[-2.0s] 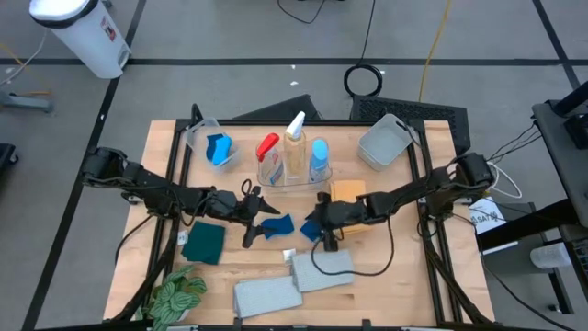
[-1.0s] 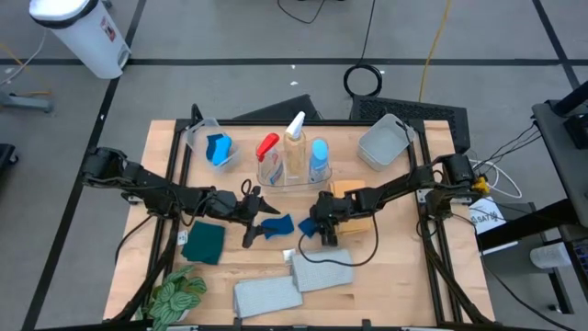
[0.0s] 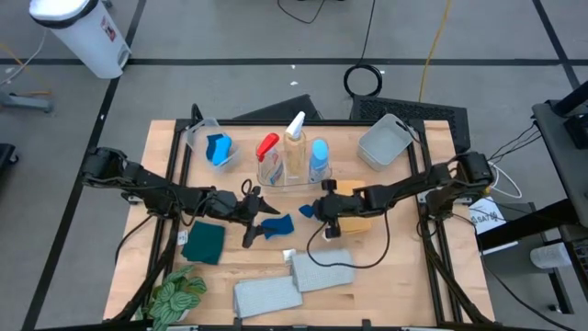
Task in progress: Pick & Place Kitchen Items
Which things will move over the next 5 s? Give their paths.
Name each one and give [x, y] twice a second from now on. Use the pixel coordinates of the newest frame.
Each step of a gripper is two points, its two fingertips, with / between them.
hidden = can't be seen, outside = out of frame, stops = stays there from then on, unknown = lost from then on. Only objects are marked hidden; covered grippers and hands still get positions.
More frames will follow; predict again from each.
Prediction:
robot's left gripper: [280, 214]/[279, 231] [281, 214]/[279, 230] [280, 208]/[280, 224] [280, 208]/[280, 224] [282, 203]/[283, 219] [284, 203]/[285, 220] [300, 203]/[302, 220] [300, 204]/[302, 220] [301, 209]/[301, 214] stops
robot's right gripper: [311, 209]/[311, 208] [307, 204]/[307, 203] [304, 201]/[304, 200] [301, 204]/[301, 203] [299, 206]/[299, 205] [299, 206]/[299, 205] [299, 207]/[299, 206] [299, 207]/[299, 206] [299, 207]/[299, 206] [300, 207]/[300, 205] [306, 203]/[309, 194]

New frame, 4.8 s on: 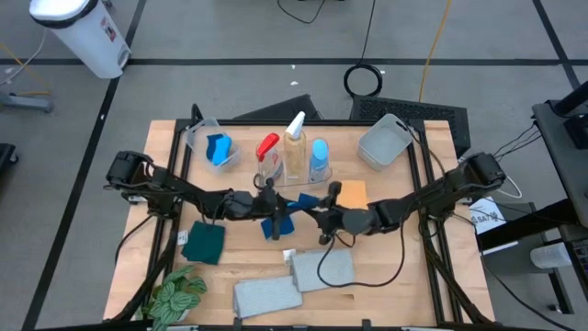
blue sponge: [302, 203] [300, 204] [301, 204] [301, 207] [301, 211] [300, 214] [291, 207] [262, 182] [226, 158] [212, 148] [212, 145]
robot's left gripper: [300, 208]/[301, 210] [299, 206]/[300, 208] [300, 206]/[301, 207] [303, 209]/[303, 211] [303, 217]/[303, 220] [302, 221]/[301, 223] [299, 215]/[299, 217] [265, 184]/[266, 186] [228, 157]/[230, 158] [215, 149]/[217, 149] [211, 145]/[214, 145]
robot's right gripper: [303, 205]/[304, 201] [309, 205]/[313, 189] [315, 240]/[312, 225] [302, 206]/[304, 196] [302, 195]/[304, 190] [302, 204]/[302, 203] [305, 205]/[305, 205] [309, 202]/[309, 202] stops

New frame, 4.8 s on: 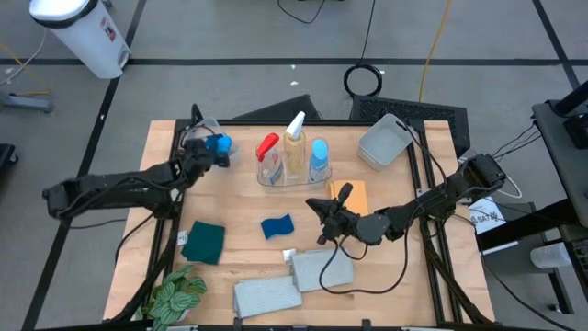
robot's left gripper: [213, 146]/[215, 146] [207, 144]/[216, 144] [212, 145]/[225, 145] [213, 150]/[227, 151] [215, 146]/[229, 149] [224, 144]/[236, 149] [241, 153]/[248, 161] [253, 189]/[253, 202] [261, 217]/[261, 233] [273, 222]/[275, 238] [273, 220]/[275, 236]

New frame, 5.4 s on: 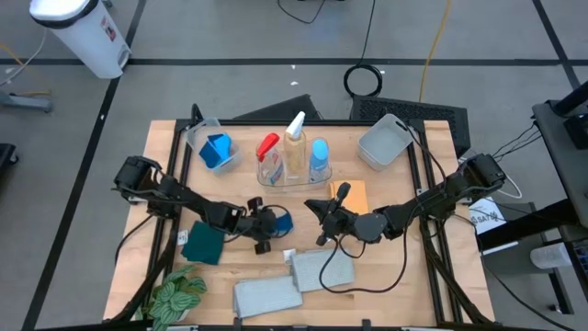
blue sponge: [278, 224] [273, 224] [264, 218] [252, 205] [239, 188] [229, 173] [220, 160] [210, 149] [205, 143] [203, 140] [201, 137]
robot's left gripper: [272, 223]/[273, 232] [270, 226]/[270, 227] [260, 219]/[260, 220] [250, 208]/[250, 209] [236, 190]/[236, 190] [227, 175]/[228, 176] [222, 166]/[223, 166] [214, 154]/[215, 155] [202, 148]/[204, 148] [198, 148]/[200, 148] [200, 142]/[202, 142]

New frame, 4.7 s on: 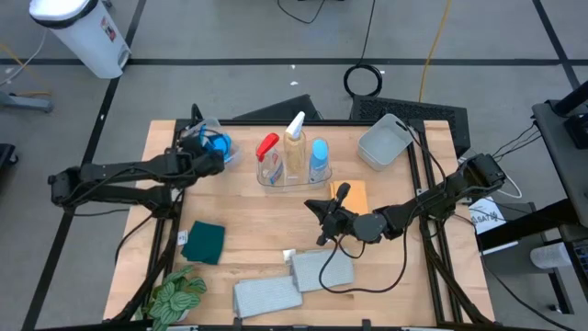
robot's left gripper: [200, 145]/[201, 145] [197, 141]/[199, 141] [199, 143]/[201, 143] [201, 143]/[203, 143] [202, 141]/[204, 141] [200, 141]/[202, 140] [197, 141]/[205, 141] [199, 142]/[208, 142] [203, 143]/[211, 144] stops

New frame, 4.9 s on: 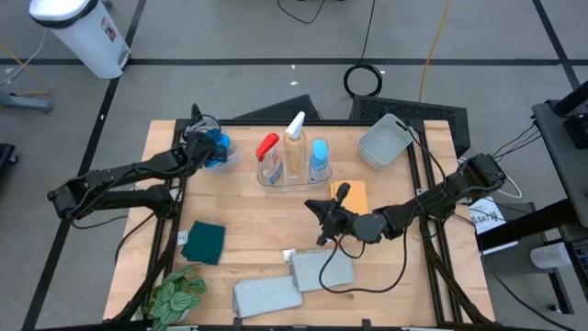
robot's left gripper: [204, 145]/[213, 145] [210, 148]/[218, 149] [229, 150]/[236, 154] [234, 155]/[239, 160] [237, 172]/[240, 178] [237, 203]/[236, 213] [235, 210]/[233, 220] [236, 201]/[235, 212] [238, 195]/[237, 206] [239, 196]/[238, 207] [234, 192]/[233, 202]

